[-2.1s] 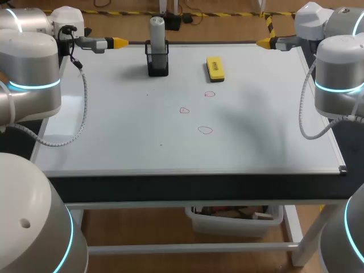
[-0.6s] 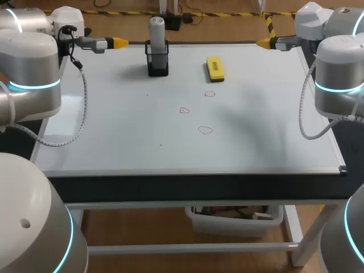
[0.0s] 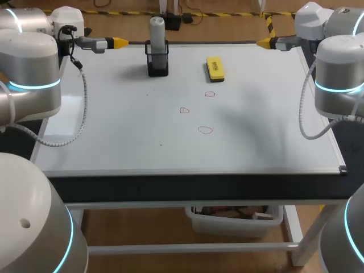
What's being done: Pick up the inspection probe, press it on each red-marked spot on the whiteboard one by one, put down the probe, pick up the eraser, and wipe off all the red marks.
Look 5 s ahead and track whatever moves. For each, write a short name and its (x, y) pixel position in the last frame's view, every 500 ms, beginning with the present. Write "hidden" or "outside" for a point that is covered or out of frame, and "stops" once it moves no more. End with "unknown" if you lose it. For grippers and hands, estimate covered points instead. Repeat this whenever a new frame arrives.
grey inspection probe: (158, 44) (158, 44) (158, 44) (158, 44) (158, 44) (158, 44) (158, 44) (158, 44) (158, 43) (157, 37) (156, 26)
robot's left gripper: (107, 35) (107, 35) (115, 33) (130, 32) (140, 32) (151, 31) (162, 32) (166, 32) (165, 32) (165, 25) (164, 11)

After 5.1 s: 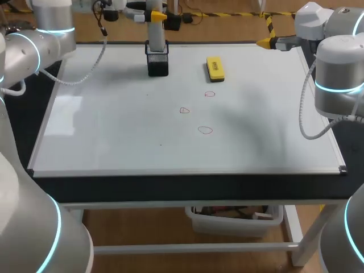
grey inspection probe: (156, 24) (142, 19) (126, 33) (109, 46) (102, 56) (102, 59) stops
robot's left gripper: (163, 9) (149, 5) (128, 17) (113, 34) (107, 44) stops
robot's right gripper: (276, 30) (276, 30) (276, 30) (276, 30) (276, 30) (276, 30) (254, 28) (243, 32) (243, 37) (242, 35) (231, 39)

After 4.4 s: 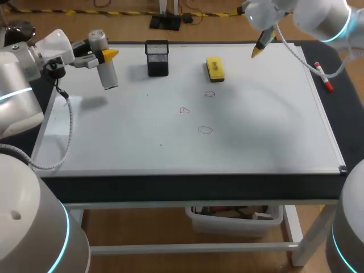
yellow whiteboard eraser: (215, 69) (215, 69) (215, 69) (215, 69) (215, 69) (215, 69) (215, 69) (216, 68) (221, 64) (242, 60) (258, 63)
robot's right gripper: (242, 37) (233, 37) (227, 48) (222, 60) (221, 67) (219, 70) (217, 71) (216, 71) (220, 67) (243, 62) (259, 67)

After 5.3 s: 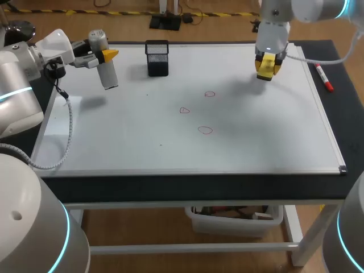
grey inspection probe: (104, 60) (104, 60) (116, 63) (139, 69) (158, 73) (167, 78) (177, 82) (179, 82) (180, 82) (155, 75) (130, 68)
robot's left gripper: (107, 45) (107, 45) (117, 48) (146, 54) (171, 64) (184, 67) (184, 70) (187, 71) (188, 71) (175, 59) (141, 50)

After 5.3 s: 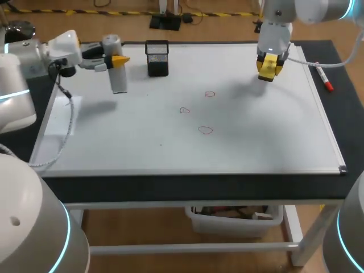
grey inspection probe: (115, 64) (109, 67) (103, 70) stops
yellow whiteboard eraser: (268, 68) (249, 72) (229, 77) (207, 86) (184, 100) (176, 108) (177, 110) (184, 109) (193, 108) (199, 100) (215, 90)
robot's left gripper: (121, 50) (106, 56) stops
robot's right gripper: (269, 71) (269, 71) (236, 78) (199, 89) (181, 102) (176, 110) (177, 112) (182, 111) (195, 111) (198, 102) (212, 91)

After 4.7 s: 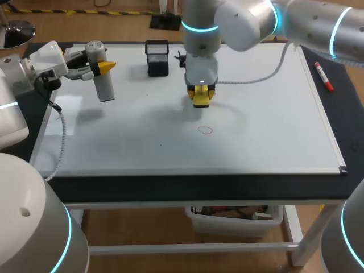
grey inspection probe: (101, 72) (101, 72) (101, 72) (101, 72) (101, 72) (115, 71) (141, 70) (169, 68) (196, 66) (205, 66) (208, 67)
yellow whiteboard eraser: (201, 94) (225, 87) (248, 80) (266, 76) (273, 73) stops
robot's left gripper: (105, 56) (105, 56) (105, 56) (105, 56) (105, 56) (119, 56) (158, 55) (188, 52) (208, 52) (214, 53) (215, 54)
robot's right gripper: (202, 96) (223, 88) (250, 83) (267, 79) (275, 76) stops

